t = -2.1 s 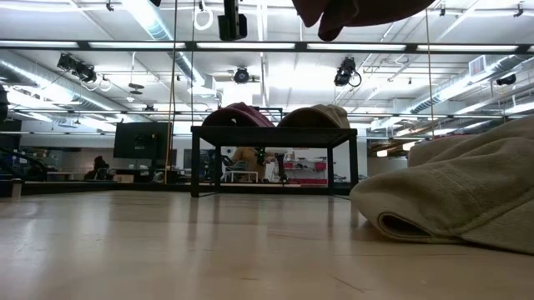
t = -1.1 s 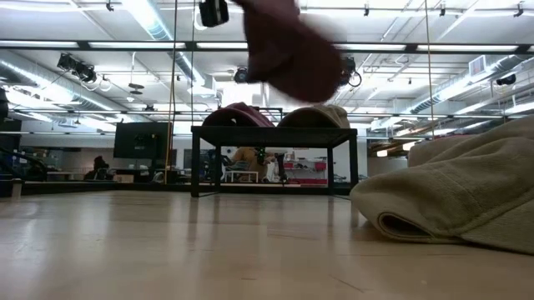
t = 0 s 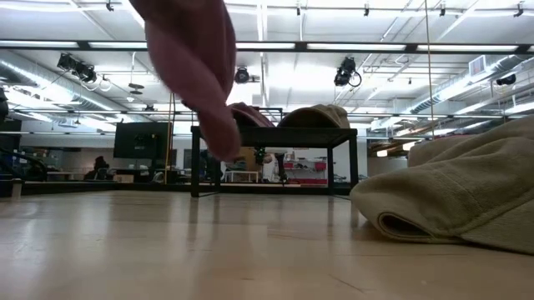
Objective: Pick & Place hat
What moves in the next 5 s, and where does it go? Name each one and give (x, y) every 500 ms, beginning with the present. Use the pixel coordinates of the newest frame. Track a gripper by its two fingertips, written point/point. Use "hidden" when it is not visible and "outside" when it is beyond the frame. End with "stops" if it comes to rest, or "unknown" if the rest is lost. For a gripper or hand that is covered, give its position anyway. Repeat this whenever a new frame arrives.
maroon baseball cap: (194, 63) (195, 77) (190, 100) (202, 123) (164, 141) (127, 158) (130, 165) (145, 167) (153, 169) stops
robot's left gripper: outside (208, 10)/(208, 9) (207, 26)/(207, 26) (208, 56)/(208, 56) (160, 100)/(160, 99) (92, 107)/(91, 106) (105, 128)/(105, 128) (135, 141)/(134, 141) (147, 143)/(142, 142) (160, 144)/(144, 145) (196, 92)/(190, 83)

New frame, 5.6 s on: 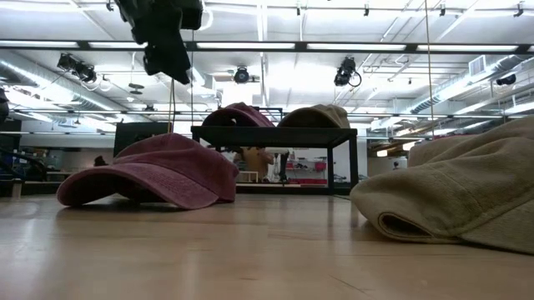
maroon baseball cap: (155, 172) (155, 172) (155, 172) (155, 173) (155, 175) (155, 175) (163, 164) (203, 115) (232, 78) (239, 68) (240, 71)
robot's left gripper: (188, 82)/(190, 68) (169, 91)/(180, 78) (162, 113)/(178, 102) (161, 135)/(180, 128) (160, 152)/(177, 148) (168, 150)/(170, 149) (180, 136)/(181, 136) (201, 81)/(202, 81) (224, 44)/(224, 44) (226, 44)/(226, 44) (234, 45)/(234, 45)

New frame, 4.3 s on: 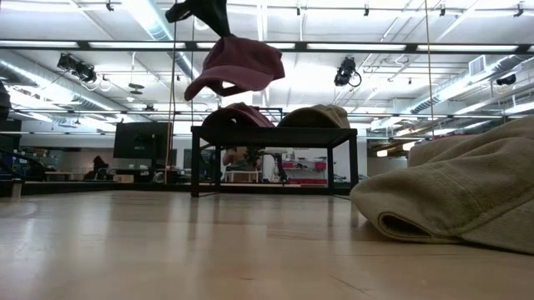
maroon baseball cap: (239, 67) (240, 70) (241, 73) (242, 77) (243, 83) (244, 90) (245, 96) (245, 98) (245, 98) (246, 106) (246, 108)
robot's left gripper: (227, 39)/(227, 39) (228, 47)/(228, 47) (231, 49)/(231, 49) (231, 51)/(231, 51) (237, 62)/(237, 61) (236, 65)/(236, 65) (239, 69)/(240, 68) (241, 72)/(242, 71) (240, 72)/(242, 72) (238, 72)/(245, 71) (235, 71)/(251, 66)

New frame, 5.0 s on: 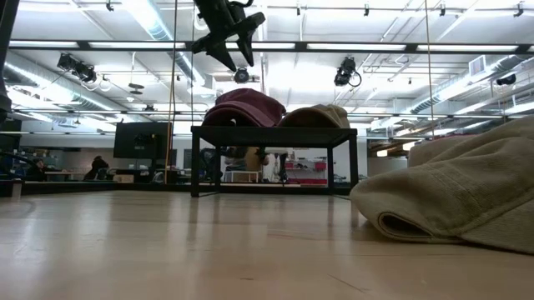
robot's left gripper: (235, 71)/(251, 66) (250, 53)/(264, 44) (250, 54)/(263, 45) (248, 62)/(260, 51) (241, 55)/(251, 41) (240, 52)/(250, 38) (216, 34)/(219, 18) (179, 53)/(177, 36) (172, 52)/(169, 36) (165, 57)/(161, 43) (151, 38)/(144, 22)
robot's right gripper: outside (340, 3)/(335, 7) (367, 38)/(357, 44) (384, 40)/(372, 50) (404, 49)/(387, 64) (433, 44)/(409, 64) (459, 31)/(431, 54) (467, 10)/(440, 42) outside/(438, 27) outside outside/(438, 6)

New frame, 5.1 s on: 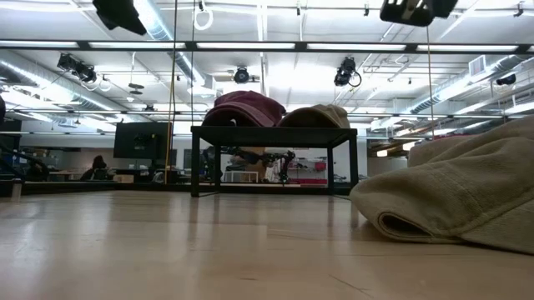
robot's left gripper: (146, 35)/(139, 19) outside outside outside (101, 12)/(101, 12) (107, 22)/(107, 22) (107, 49)/(107, 49) (106, 61)/(106, 61) (110, 60)/(110, 60) (121, 65)/(118, 62) (122, 64)/(118, 60)
robot's right gripper: outside/(444, 14) (444, 1)/(426, 28) (438, 1)/(421, 28) (422, 5)/(407, 30) outside/(413, 26) outside/(422, 18) outside/(422, 18) outside/(423, 18) outside/(421, 16) outside/(426, 11) outside/(412, 15)

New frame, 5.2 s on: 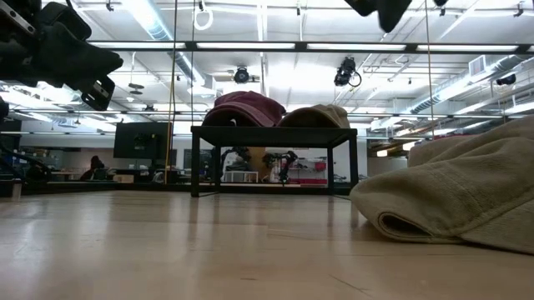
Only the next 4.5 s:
robot's right gripper: (438, 2)/(390, 29) (433, 43)/(368, 38) (447, 45)/(384, 38) (421, 40)/(367, 17) (467, 109)/(413, 91) (474, 125)/(424, 105) (480, 134)/(428, 117) (483, 163)/(438, 155) (470, 168)/(452, 165) (455, 155)/(453, 155)

